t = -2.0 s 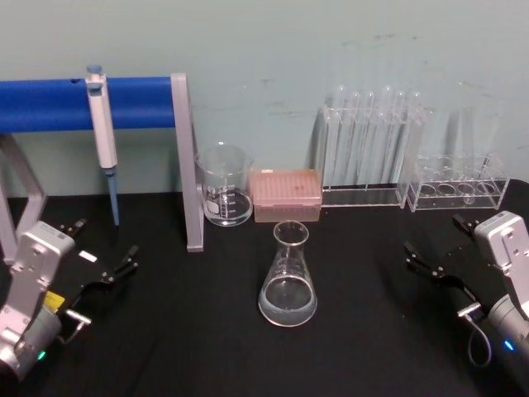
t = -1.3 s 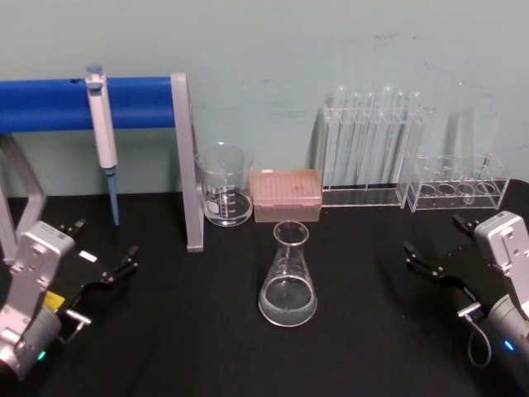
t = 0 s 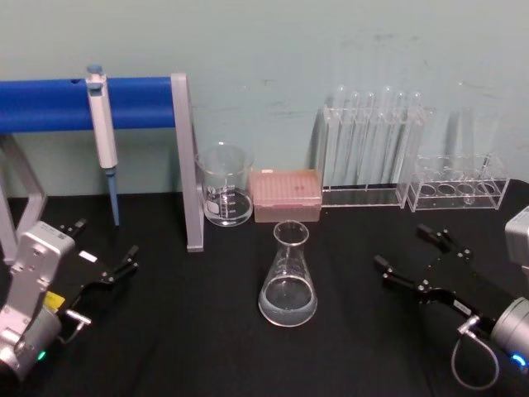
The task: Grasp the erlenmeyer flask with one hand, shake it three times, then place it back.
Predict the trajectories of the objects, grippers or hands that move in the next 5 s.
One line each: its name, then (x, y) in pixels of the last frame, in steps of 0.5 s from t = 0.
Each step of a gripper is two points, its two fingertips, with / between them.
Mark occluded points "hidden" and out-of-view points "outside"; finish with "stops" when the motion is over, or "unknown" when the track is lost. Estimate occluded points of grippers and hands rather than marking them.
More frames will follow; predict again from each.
robot's right gripper: (374, 261)/(415, 230) (343, 270)/(380, 235) (320, 269)/(354, 234) (299, 263)/(331, 228) (285, 261)/(314, 225) (274, 261)/(303, 226) (270, 262)/(298, 226) (269, 262)/(297, 226) (270, 261)/(298, 226) (274, 255)/(293, 231) (277, 251)/(290, 235)

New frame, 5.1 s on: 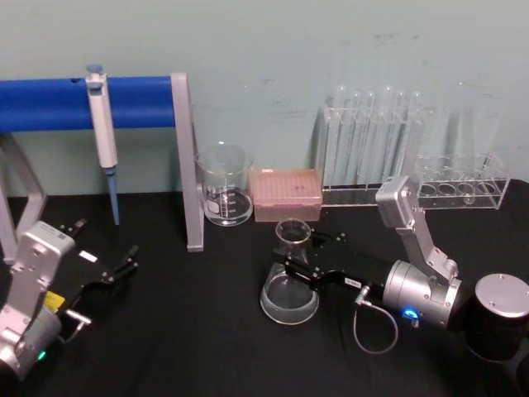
glass erlenmeyer flask: (290, 276) (295, 266) (310, 242) (317, 232) (310, 241) (303, 251) (275, 275) (287, 264) (331, 237) (381, 219) (379, 222)
robot's right gripper: (277, 251)/(290, 235) (283, 238)/(297, 223) (302, 206)/(319, 192) (317, 196)/(337, 184) (315, 203)/(334, 190) (287, 226)/(304, 209) (260, 252)/(276, 231) (273, 236)/(290, 217) (330, 199)/(350, 186) (383, 187)/(405, 177) (373, 189)/(395, 179)

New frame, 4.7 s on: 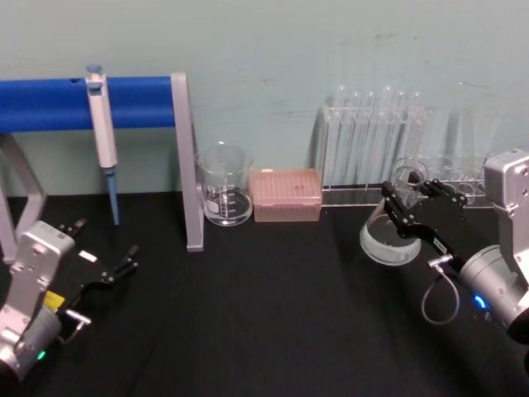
glass erlenmeyer flask: (395, 217) (368, 226) (310, 249) (292, 258) (294, 255) (328, 234) (379, 218) (401, 212) (358, 222) (307, 238) (286, 247)
robot's right gripper: (389, 185)/(412, 176) (351, 198)/(372, 186) (294, 223)/(313, 206) (271, 235)/(288, 217) (268, 235)/(285, 217) (311, 204)/(330, 190) (383, 182)/(405, 172) (402, 179)/(424, 170) (342, 191)/(362, 179) (282, 216)/(300, 200) (274, 220)/(291, 203)

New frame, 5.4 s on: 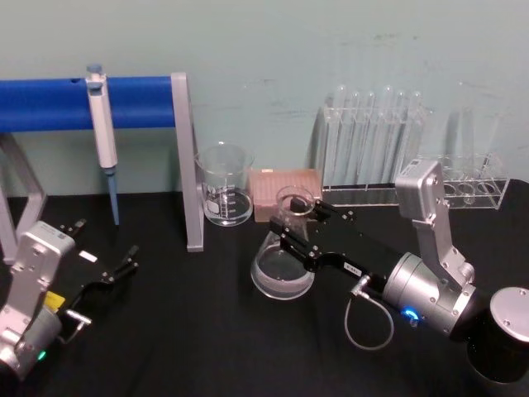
glass erlenmeyer flask: (286, 248) (287, 250) (287, 255) (287, 266) (285, 274) (283, 280) stops
robot's right gripper: (275, 220)/(292, 203) (275, 221)/(293, 204) (276, 228)/(292, 211) (275, 239)/(291, 223) (272, 250)/(287, 234) (269, 255)/(284, 239) (267, 258)/(282, 241) (268, 257)/(283, 241) (269, 257)/(284, 241) (268, 258)/(284, 241) (261, 267)/(292, 234)

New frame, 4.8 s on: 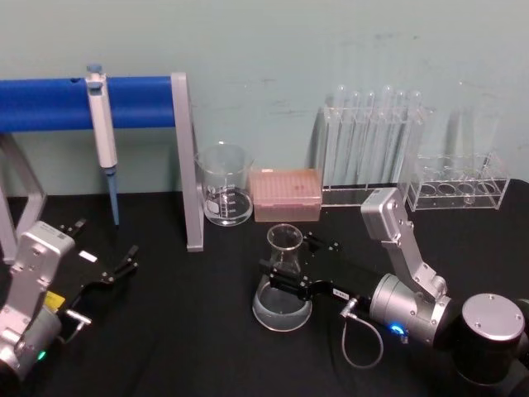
robot's right gripper: (263, 263)/(288, 236) (260, 267)/(293, 233) (264, 266)/(296, 231) (297, 278)/(328, 241) (365, 242)/(406, 216) (379, 228)/(424, 208) (365, 238)/(410, 219) (361, 240)/(405, 221) stops

